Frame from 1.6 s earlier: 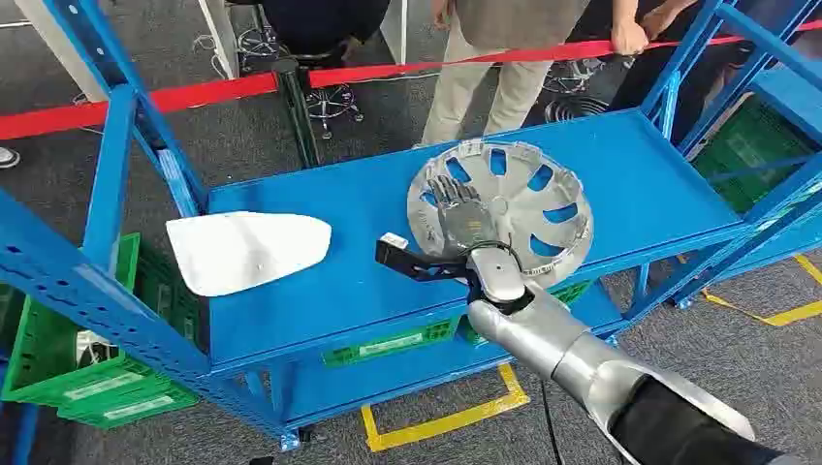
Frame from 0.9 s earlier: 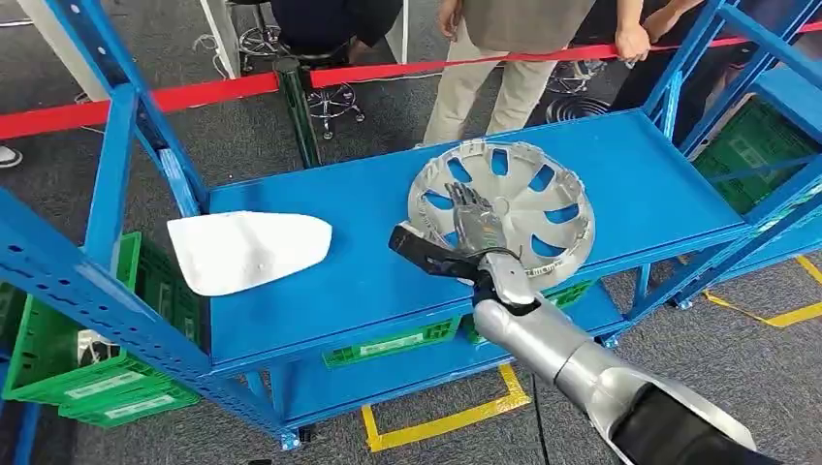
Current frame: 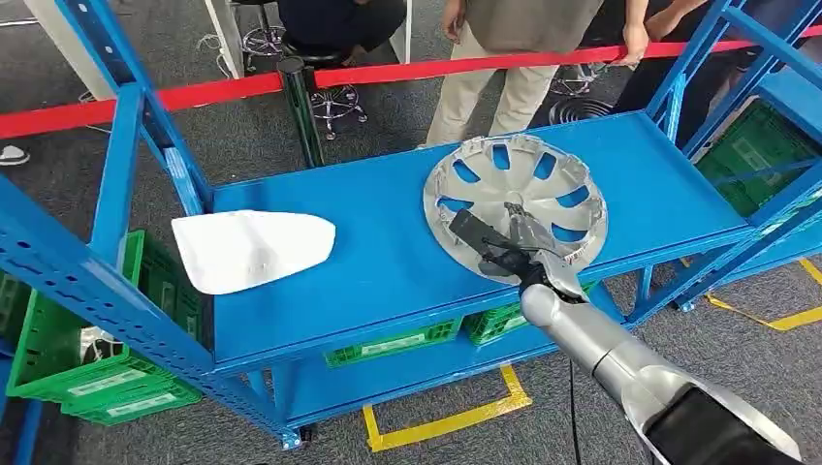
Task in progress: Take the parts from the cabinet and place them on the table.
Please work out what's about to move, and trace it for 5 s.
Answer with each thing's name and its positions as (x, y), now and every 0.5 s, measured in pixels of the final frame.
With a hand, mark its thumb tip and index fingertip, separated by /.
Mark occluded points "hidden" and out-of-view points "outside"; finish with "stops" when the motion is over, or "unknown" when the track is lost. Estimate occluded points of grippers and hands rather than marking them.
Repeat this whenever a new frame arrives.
silver hubcap: (515, 208) (516, 207) (520, 206) (544, 204) (583, 215) (571, 202) (574, 188) (636, 165) (661, 161) (643, 168) (634, 169)
right robot hand: (493, 267)/(506, 204) (495, 267)/(510, 204) (502, 267)/(518, 209) (532, 267)/(538, 230) (551, 268)/(549, 233) (534, 253)/(535, 224) (538, 256)/(549, 221) (625, 326)/(675, 249) (642, 344)/(706, 259) (610, 341)/(674, 263) (591, 333)/(652, 257)

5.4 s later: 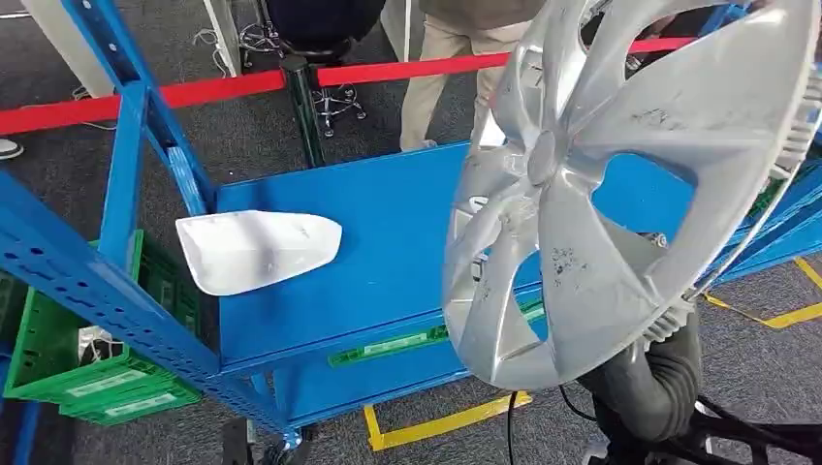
silver hubcap: (623, 167) (614, 157) (576, 146) (561, 140) (533, 144) (537, 141) (514, 148) (498, 149) (482, 151) (471, 159) (460, 171)
right robot hand: (568, 321)/(629, 241) (559, 302)/(623, 231) (537, 286)/(598, 223) (533, 267)/(581, 214) (516, 263)/(565, 212) (520, 263)/(568, 216) (498, 261)/(539, 221) (482, 262)/(525, 222) (466, 263)/(511, 223) (453, 268)/(498, 227) (441, 273)/(486, 232)
left robot hand: (303, 457)/(285, 437) (301, 457)/(283, 437) (291, 447)/(265, 441) (284, 454)/(256, 451) outside (272, 452)/(244, 451) (266, 456)/(236, 457) (265, 453)/(235, 456) (265, 450)/(233, 454) (268, 453)/(236, 455) (271, 456)/(240, 457)

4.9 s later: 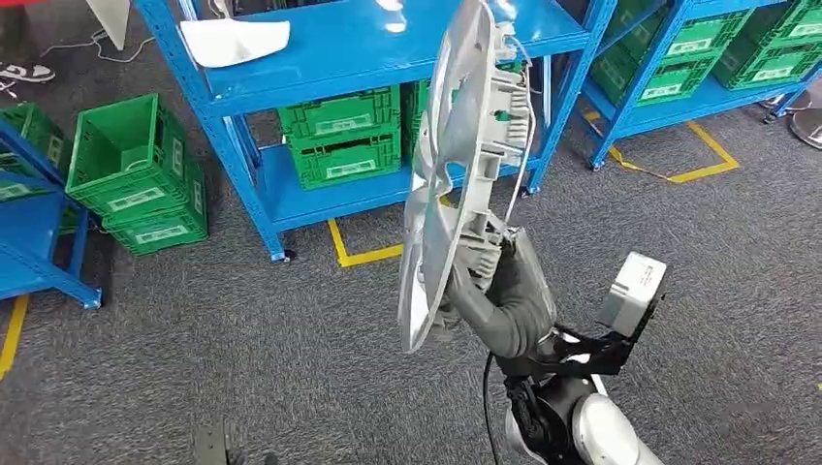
silver hubcap: (462, 167) (450, 186) (456, 164) (434, 193) (424, 177) (411, 202) (396, 206) (391, 219) (381, 228) stops
right robot hand: (443, 272)/(488, 231) (434, 276)/(478, 236) (429, 280)/(475, 239) (430, 306)/(478, 254) (414, 315)/(462, 257) (416, 334)/(460, 263) (401, 339)/(442, 270) (406, 362)/(445, 286) (406, 376)/(443, 297) stops

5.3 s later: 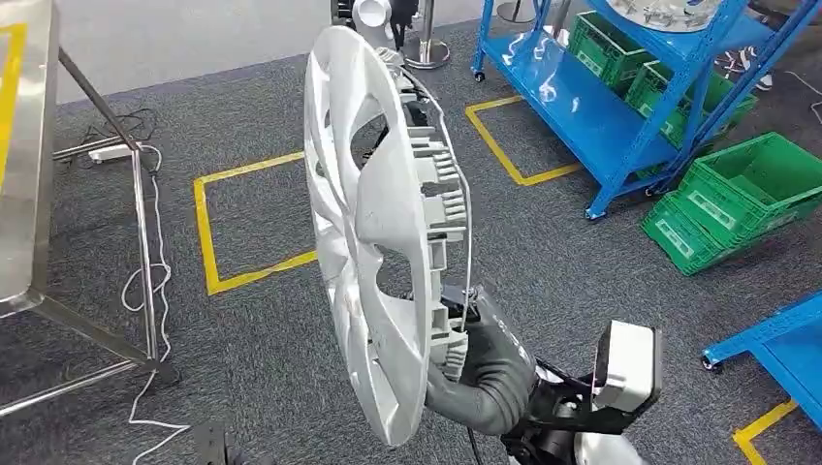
silver hubcap: (385, 232) (378, 231) (380, 234) (381, 238) (378, 237) (390, 234) (381, 242) (377, 241) (374, 251) (369, 256) (367, 249)
right robot hand: (411, 378)/(447, 298) (400, 376)/(438, 296) (403, 376)/(442, 297) (406, 377)/(444, 297) (400, 371)/(436, 292) (403, 365)/(441, 293) (400, 371)/(437, 299) (397, 370)/(434, 301) (401, 380)/(437, 307) (399, 385)/(433, 310) (396, 376)/(430, 300)

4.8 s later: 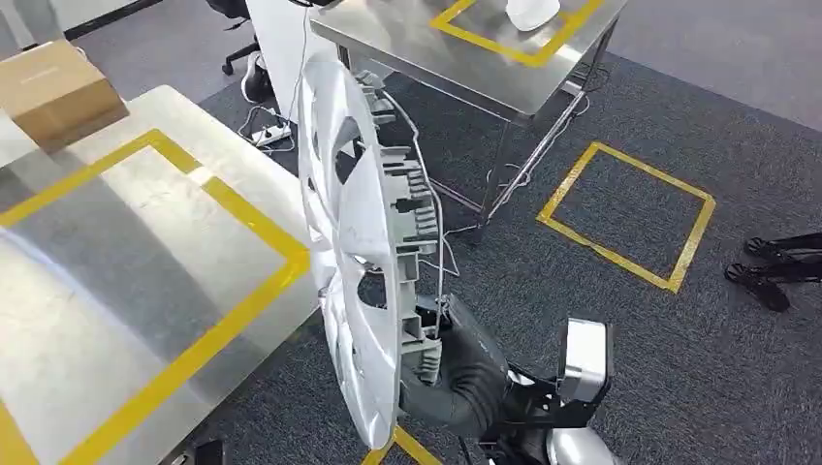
silver hubcap: (365, 250) (371, 247) (358, 239) (380, 250) (383, 241) (397, 253) (300, 242) (298, 251) (349, 234) (448, 176) (494, 160)
right robot hand: (389, 380)/(424, 306) (406, 370)/(439, 290) (395, 364)/(426, 284) (416, 360)/(444, 289) (408, 356)/(439, 286) (419, 352)/(450, 293) (315, 319)/(326, 278) (288, 311)/(291, 278) (337, 286)/(342, 257) (426, 217)/(432, 189) (461, 198)/(466, 168)

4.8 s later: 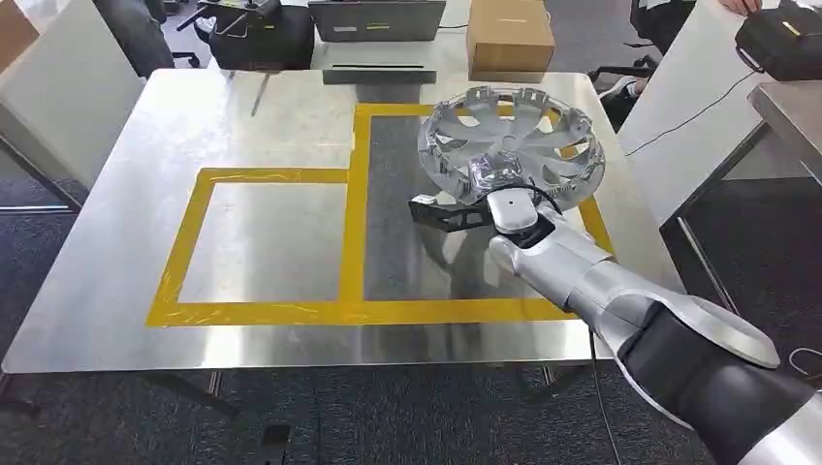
silver hubcap: (511, 152) (469, 172) (434, 205) (414, 225) (417, 226) (420, 227) (426, 228) (415, 224) (428, 205) (435, 181) (438, 154)
right robot hand: (473, 188)/(475, 158) (444, 215)/(452, 184) (403, 258)/(410, 226) (378, 288)/(380, 249) (386, 295)/(381, 237) (446, 300)/(436, 198) (538, 336)/(482, 219) (518, 331)/(491, 245) (505, 325)/(496, 252) (516, 321)/(498, 262) (563, 319)/(503, 281)

